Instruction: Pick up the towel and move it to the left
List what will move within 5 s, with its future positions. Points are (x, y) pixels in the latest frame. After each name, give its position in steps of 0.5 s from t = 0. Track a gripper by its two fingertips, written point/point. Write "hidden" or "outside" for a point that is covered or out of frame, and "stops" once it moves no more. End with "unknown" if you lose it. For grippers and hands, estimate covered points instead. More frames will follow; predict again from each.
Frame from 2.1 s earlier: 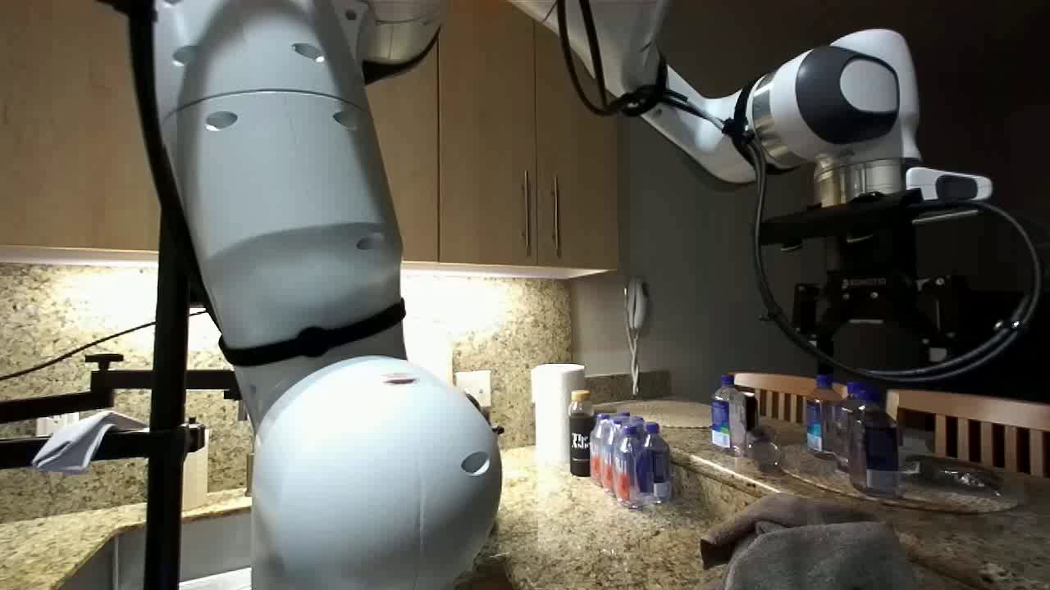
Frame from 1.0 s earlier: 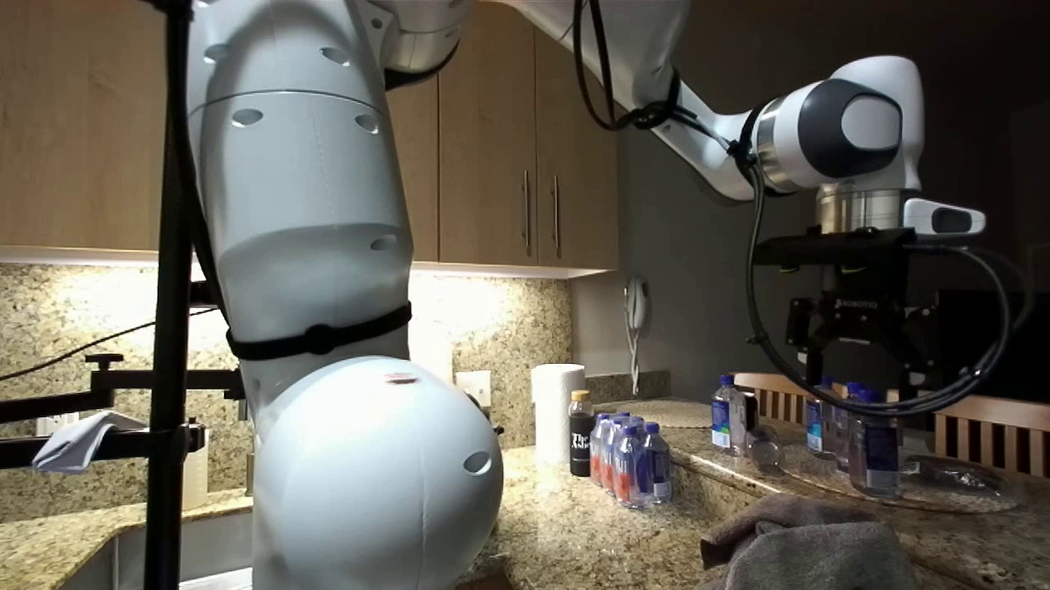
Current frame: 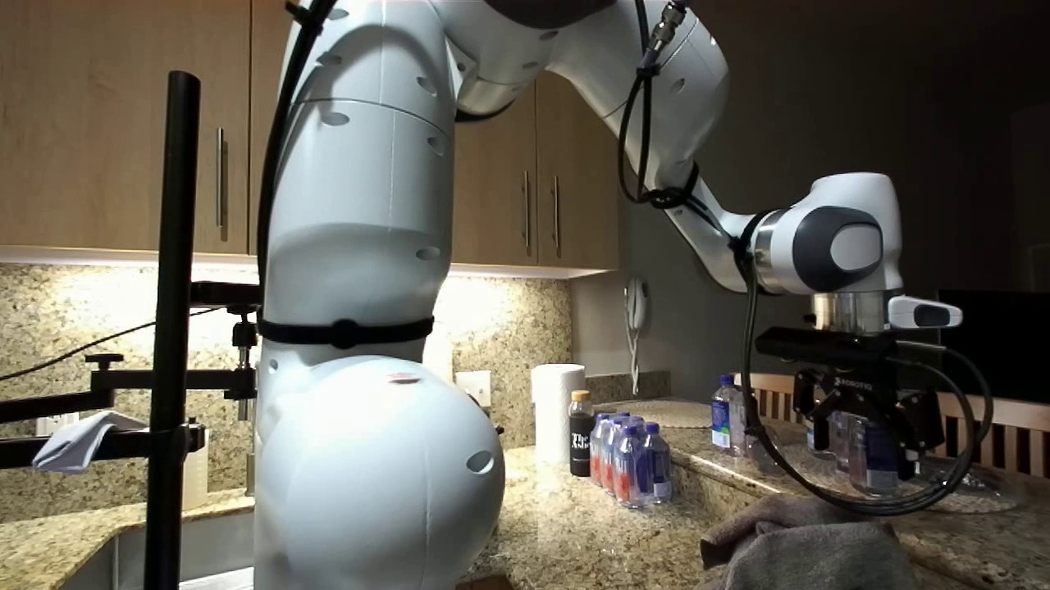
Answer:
grey towel: (804, 554) (804, 554) (804, 554) (801, 554) (791, 555) (782, 556) (762, 554) stops
gripper: (904, 477)/(827, 450) (892, 474)/(817, 449) (895, 511)/(817, 487) (902, 558)/(818, 530) (889, 573)/(824, 549) (832, 565)/(812, 555) (781, 538)/(774, 533) (764, 482)/(756, 477) (750, 462)/(740, 456) (795, 510)/(752, 481) (827, 568)/(759, 527)

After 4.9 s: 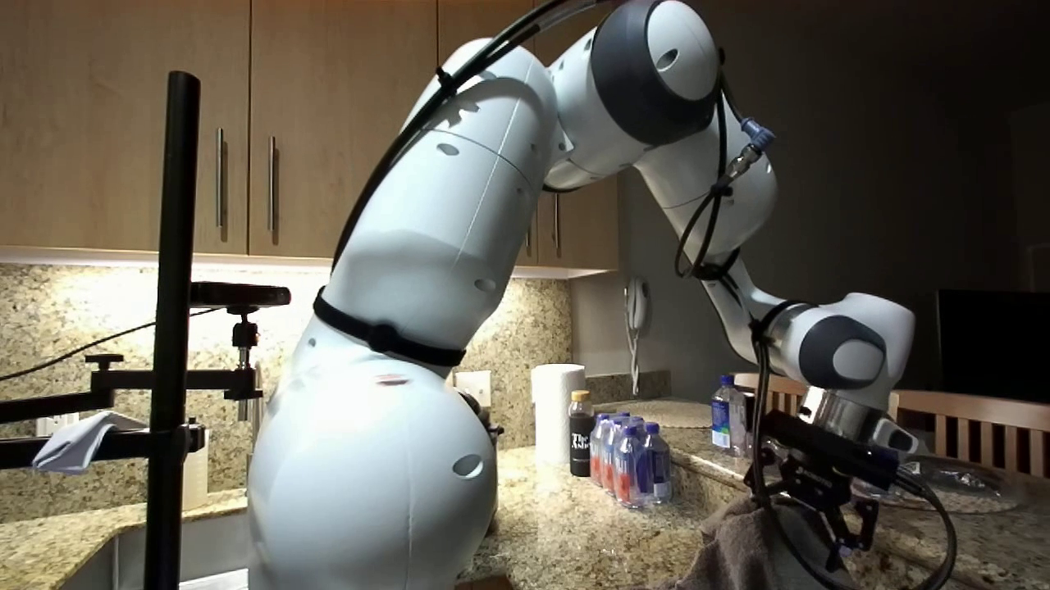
grey towel: (763, 554) (753, 556) (748, 559) (742, 551) (719, 514) (700, 465) (672, 449) (641, 465) (628, 504) (630, 524) (626, 531)
gripper: (827, 564)/(759, 522) (796, 569)/(746, 536) (778, 564)/(757, 548) (741, 539)/(734, 532) (720, 469)/(714, 462) (702, 403)/(697, 398) (676, 375)/(671, 372) (624, 410)/(619, 409) (625, 479)/(620, 477) (612, 501)/(603, 497) (616, 502)/(586, 491)

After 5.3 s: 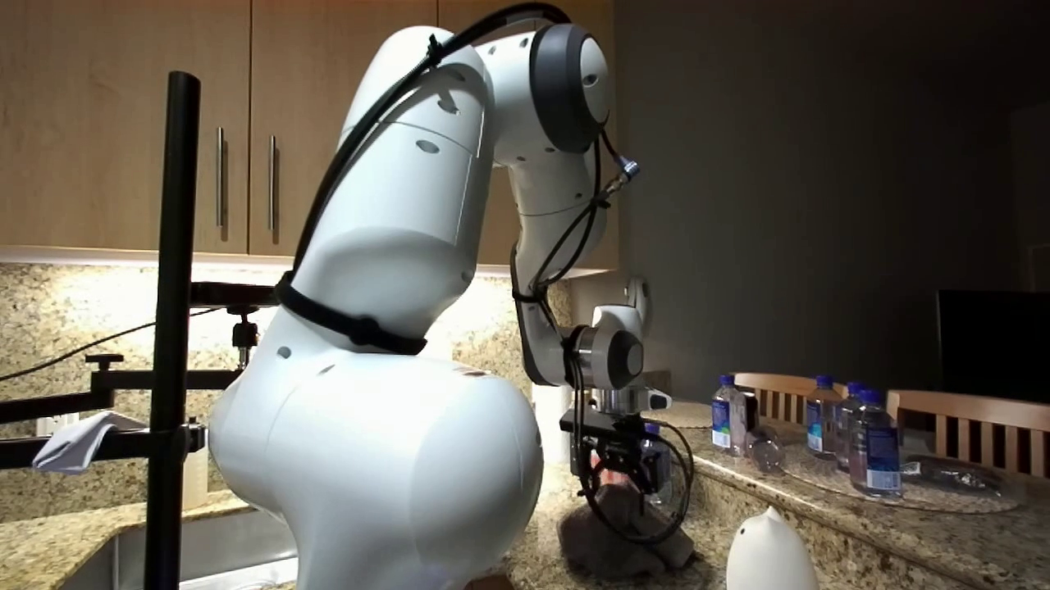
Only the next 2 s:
gripper: (642, 513)/(599, 501) (663, 495)/(609, 479) (652, 437)/(600, 427) (634, 393)/(590, 388) (654, 366)/(615, 363)

